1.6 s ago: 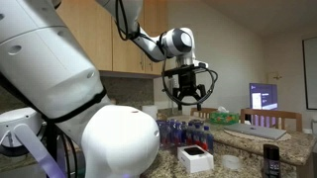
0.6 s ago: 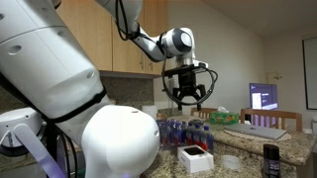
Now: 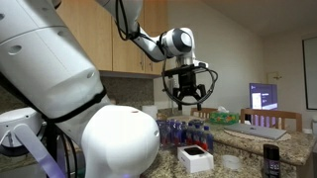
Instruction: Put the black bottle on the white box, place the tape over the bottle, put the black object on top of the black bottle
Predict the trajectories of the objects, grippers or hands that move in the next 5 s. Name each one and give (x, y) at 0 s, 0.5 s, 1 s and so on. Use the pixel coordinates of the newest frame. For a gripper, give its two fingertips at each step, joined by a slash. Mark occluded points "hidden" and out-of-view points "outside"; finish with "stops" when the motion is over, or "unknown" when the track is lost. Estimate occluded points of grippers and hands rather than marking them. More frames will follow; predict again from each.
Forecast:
black bottle: (271, 163) (271, 163) (271, 163) (271, 163) (271, 163) (271, 163) (269, 162) (264, 161) (258, 160) (241, 133) (207, 116)
gripper: (199, 110)/(182, 110) (214, 109)/(196, 111) (234, 126)/(214, 124) (265, 122)/(242, 120) (277, 133)/(255, 128) (279, 146)/(260, 140) (290, 162)/(269, 154) (285, 163)/(266, 156) (264, 152)/(253, 148) (251, 123)/(240, 121) (208, 106)/(199, 106)

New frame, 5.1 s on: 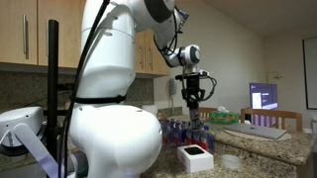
black bottle: (194, 115) (183, 129) (185, 132) (188, 133) (190, 135) (191, 135) (192, 136) stops
gripper: (198, 108)/(189, 108) (185, 121)/(178, 120) (189, 126)/(184, 125) (191, 126)/(186, 124) (193, 126)/(188, 124) (193, 126)/(188, 125) (194, 127)/(189, 125) (194, 127)/(190, 126) (194, 128)/(190, 126) (196, 126)/(189, 124) (199, 120)/(192, 117)

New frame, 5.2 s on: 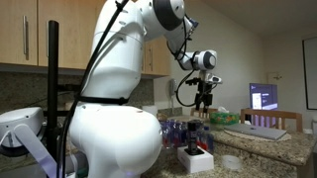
clear tape roll: (231, 162) (231, 162) (231, 162) (231, 162) (231, 162) (231, 162) (232, 163) (232, 164) (232, 165) (226, 149) (204, 119)
gripper: (205, 113)/(198, 111) (246, 113)/(233, 111) (254, 147)/(237, 141) (246, 159)/(229, 155) (245, 160)/(230, 156) (245, 164)/(230, 159) (245, 167)/(231, 163) (246, 174)/(236, 171) (240, 173)/(238, 172) (237, 154)/(235, 153) (213, 119)/(211, 119)

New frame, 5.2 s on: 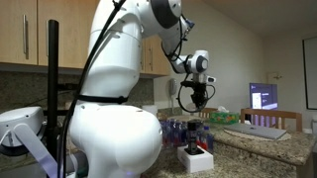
clear tape roll: (195, 107) (176, 102) (177, 103) (182, 112) (185, 117) (188, 119) (190, 129) (191, 144) (191, 149) stops
gripper: (199, 112)/(198, 111) (181, 105)/(180, 105) (183, 107)/(182, 107) (186, 116)/(185, 115) (186, 121)/(186, 121) (187, 121)/(187, 121) (189, 122)/(188, 121) (190, 120)/(189, 119) (191, 118)/(191, 116) (206, 117)/(207, 115) (230, 141)/(227, 137)

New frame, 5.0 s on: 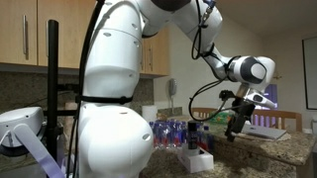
flat black object: hidden hidden hidden hidden hidden hidden hidden hidden hidden (217, 176) (224, 173)
gripper: (230, 141)/(227, 137) (243, 174)/(235, 169) (244, 176)/(232, 169) (239, 175)/(227, 169) outside/(225, 172) outside outside outside outside outside (228, 176)/(223, 175)

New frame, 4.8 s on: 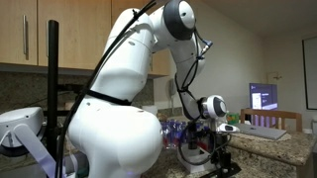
flat black object: (220, 173) (231, 172) hidden hidden hidden hidden hidden hidden hidden hidden hidden
gripper: outside/(220, 176) (232, 176)/(227, 176) outside outside outside outside outside outside outside outside outside

